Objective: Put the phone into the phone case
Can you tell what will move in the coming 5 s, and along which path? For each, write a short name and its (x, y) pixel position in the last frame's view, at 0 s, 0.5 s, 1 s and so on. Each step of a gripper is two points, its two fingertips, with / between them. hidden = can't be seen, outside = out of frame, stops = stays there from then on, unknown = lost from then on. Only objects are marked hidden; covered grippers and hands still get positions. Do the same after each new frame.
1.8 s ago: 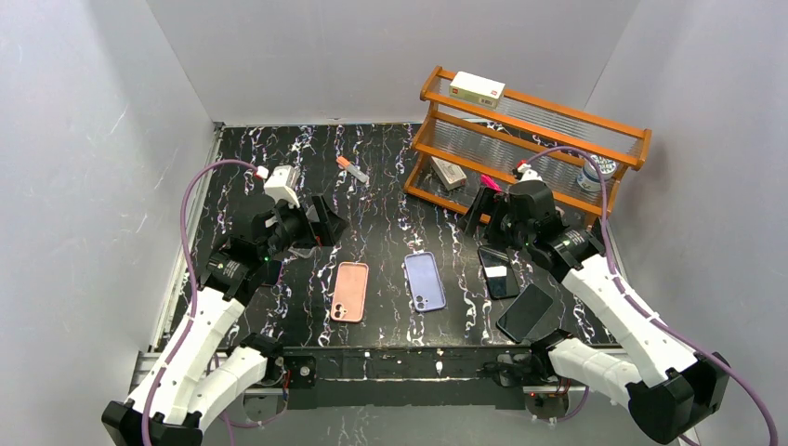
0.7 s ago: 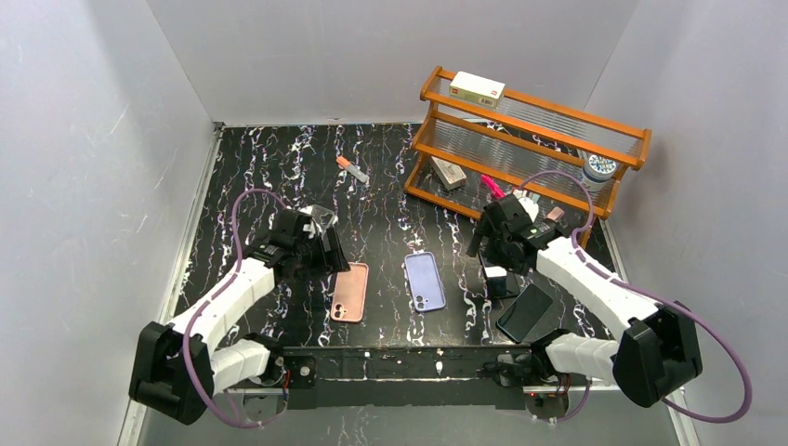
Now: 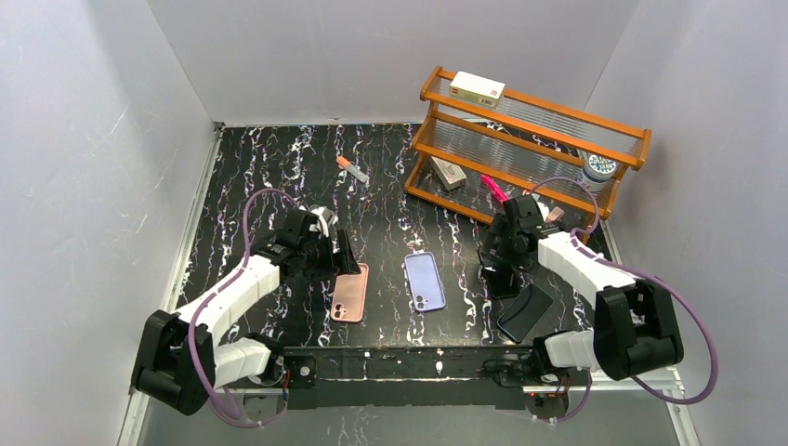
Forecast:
pink phone case: (350, 292) (350, 292) (350, 292) (350, 292) (350, 292) (350, 292) (350, 292) (362, 293) (371, 290) stops
black phone: (499, 272) (500, 272) (496, 271) (487, 273) (479, 274) (471, 275) (465, 276) (451, 273) (427, 277) (400, 284) (377, 285)
robot's left gripper: (336, 277)/(360, 270) (334, 265)/(360, 262) (331, 264)/(358, 261) (330, 265)/(358, 261) (330, 264)/(358, 261) (329, 275)/(352, 270) (337, 282)/(352, 279) (351, 288)/(354, 287) (360, 287)/(360, 287) (351, 284)/(366, 270) (310, 243)/(334, 222)
robot's right gripper: (487, 253)/(518, 267) (484, 257)/(516, 268) (476, 256)/(507, 267) (460, 269)/(491, 277) (459, 271)/(490, 277) (460, 271)/(488, 277) (450, 275)/(478, 280) (439, 273)/(466, 278) (417, 277)/(443, 281) (384, 282)/(410, 283) (362, 281)/(387, 280)

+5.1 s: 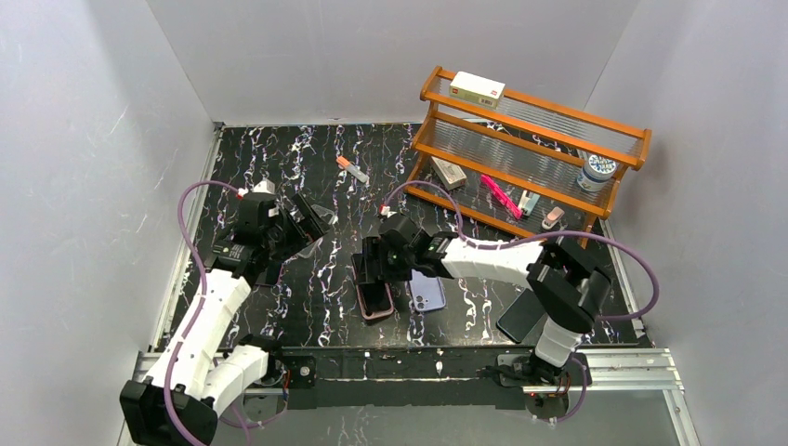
robot's left gripper: (303, 246)/(330, 226) (297, 248)/(325, 229) (298, 254)/(325, 236) (310, 264)/(332, 249) (335, 286)/(345, 277) (345, 288)/(351, 281) (355, 292)/(358, 289) (360, 292)/(363, 290) stops
robot's right gripper: (358, 281)/(382, 280) (357, 285)/(382, 282) (357, 285)/(384, 282) (358, 283)/(387, 280) (375, 279)/(394, 278) (385, 284)/(398, 285) (379, 284)/(390, 285) stops

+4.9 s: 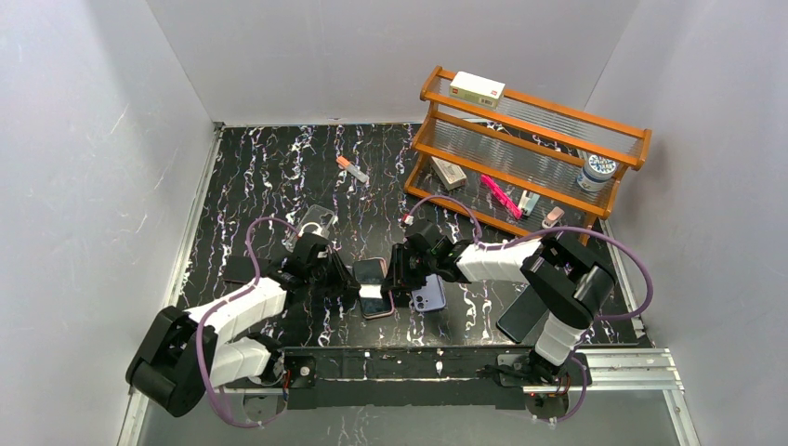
pink phone case: (374, 288) (375, 288) (376, 288) (376, 288) (376, 288) (377, 288) (380, 286) (383, 270) (389, 260) (393, 254) (395, 256)
black phone: (373, 287) (375, 287) (376, 287) (376, 287) (376, 287) (377, 288) (379, 285) (383, 269) (389, 260) (393, 254) (395, 256)
robot's left gripper: (360, 286)/(361, 286) (363, 286)/(363, 286) (364, 287)/(365, 287) (362, 290)/(363, 289) (364, 293)/(365, 292) (366, 293)/(367, 292) (366, 297)/(368, 295) (360, 263)/(383, 251) (367, 250)/(388, 240) (382, 245)/(388, 236) (385, 238)/(384, 231)
robot's right gripper: (382, 288)/(391, 289) (382, 288)/(390, 289) (384, 288)/(392, 290) (380, 283)/(386, 287) (381, 287)/(386, 290) (382, 289)/(387, 292) (381, 289)/(383, 291) (386, 271)/(389, 272) (398, 261)/(399, 261) stops

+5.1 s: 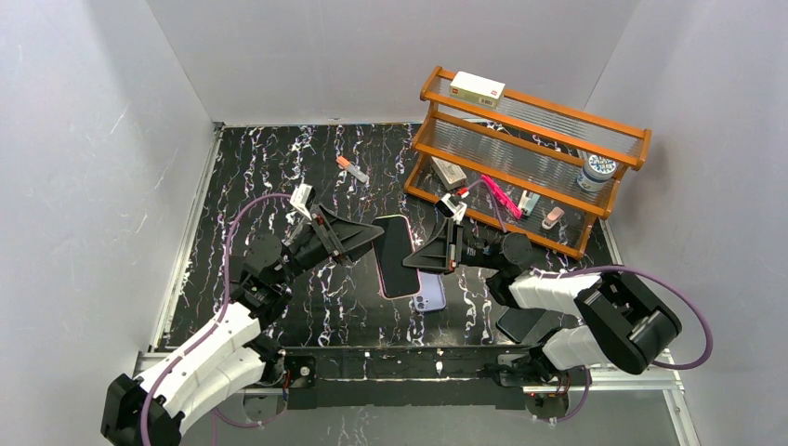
pink phone case: (395, 256) (393, 253) (394, 253) (394, 255) (394, 254) (394, 244) (395, 233) (396, 234) (396, 241) (396, 251) (398, 260)
black phone: (395, 256) (393, 253) (394, 253) (394, 255) (394, 254) (394, 244) (395, 233) (396, 234) (396, 241) (396, 251) (398, 260)
robot's left gripper: (385, 237)/(382, 230) (383, 231)/(382, 230) (384, 235)/(384, 233) (380, 231)/(379, 230) (380, 233)/(381, 233) (374, 247)/(378, 240) (378, 260)/(382, 254) (382, 261)/(384, 258) (381, 265)/(383, 263) (373, 259)/(382, 251) (380, 243)/(385, 239)
robot's right gripper: (403, 261)/(401, 262) (401, 256)/(399, 259) (397, 255)/(396, 256) (397, 252)/(395, 253) (395, 252)/(393, 253) (394, 238)/(394, 239) (396, 229)/(396, 230) (396, 229)/(396, 231) (396, 235)/(397, 237) (396, 250)/(396, 251) (398, 259)/(398, 259)

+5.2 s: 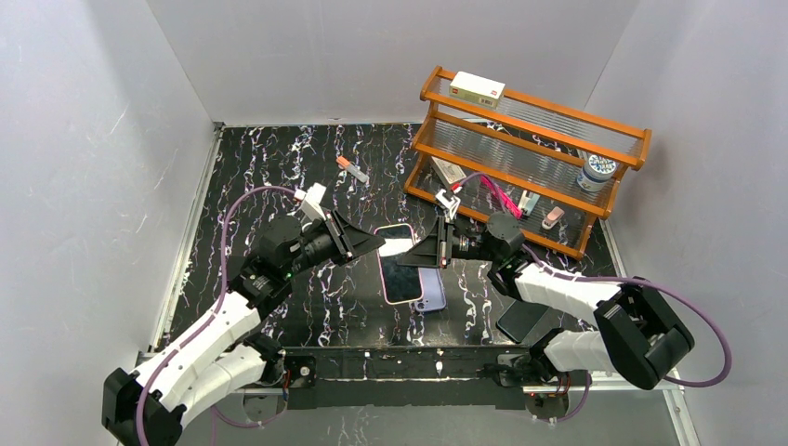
pink phone case: (399, 264) (397, 265) (395, 267) (390, 266) (382, 268) (382, 276) (382, 284) stops
black phone: (399, 264) (397, 265) (395, 267) (390, 266) (382, 268) (382, 276) (382, 284) stops
robot's left gripper: (382, 241)/(383, 239) (381, 242)/(381, 241) (376, 247)/(377, 246) (354, 249)/(371, 242) (310, 234)/(345, 231) (294, 245)/(331, 244) (292, 244)/(329, 243) (291, 244)/(329, 243) (290, 244)/(328, 243) (291, 249)/(328, 248) (298, 235)/(330, 231)
robot's right gripper: (398, 260)/(398, 260) (397, 261)/(397, 261) (396, 262)/(397, 263) (394, 261)/(394, 262) (383, 264)/(384, 265) (381, 279)/(383, 280) (382, 276)/(392, 281) (393, 274)/(393, 274) (371, 264)/(371, 264) (373, 264)/(374, 264) (381, 251)/(396, 254)

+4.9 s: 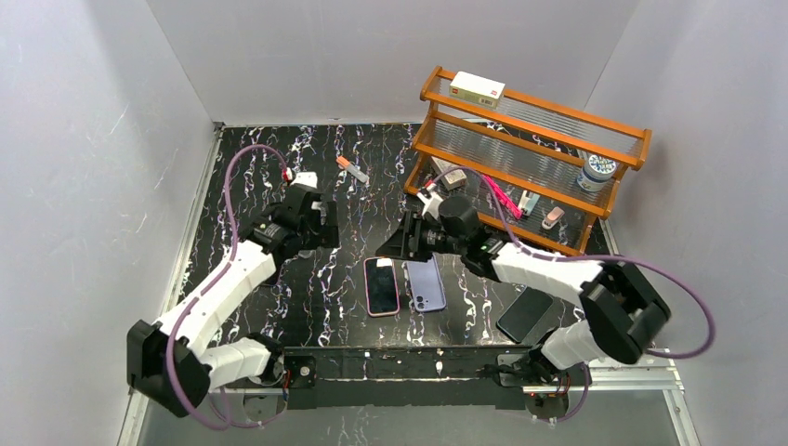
dark phone with purple edge: (252, 270) (252, 270) (252, 270) (252, 270) (252, 270) (252, 270) (257, 273) (273, 283) (293, 289) (302, 291) (304, 292)
robot's left gripper: (298, 238)/(331, 235) (296, 234)/(321, 223) (249, 255)/(268, 225) (251, 278)/(267, 248) (251, 286)/(263, 256) (254, 284)/(266, 256) (259, 287)/(268, 265) (273, 299)/(284, 276) (300, 303)/(313, 281) (306, 306)/(318, 284) (306, 306)/(319, 284)
robot's right gripper: (377, 251)/(391, 254) (403, 260)/(428, 263) (412, 264)/(438, 269) (408, 264)/(433, 270) (406, 262)/(431, 268) (402, 264)/(426, 270) (399, 268)/(423, 274) (394, 268)/(417, 274) (357, 270)/(374, 271) (333, 291)/(345, 290) (324, 299)/(330, 298)

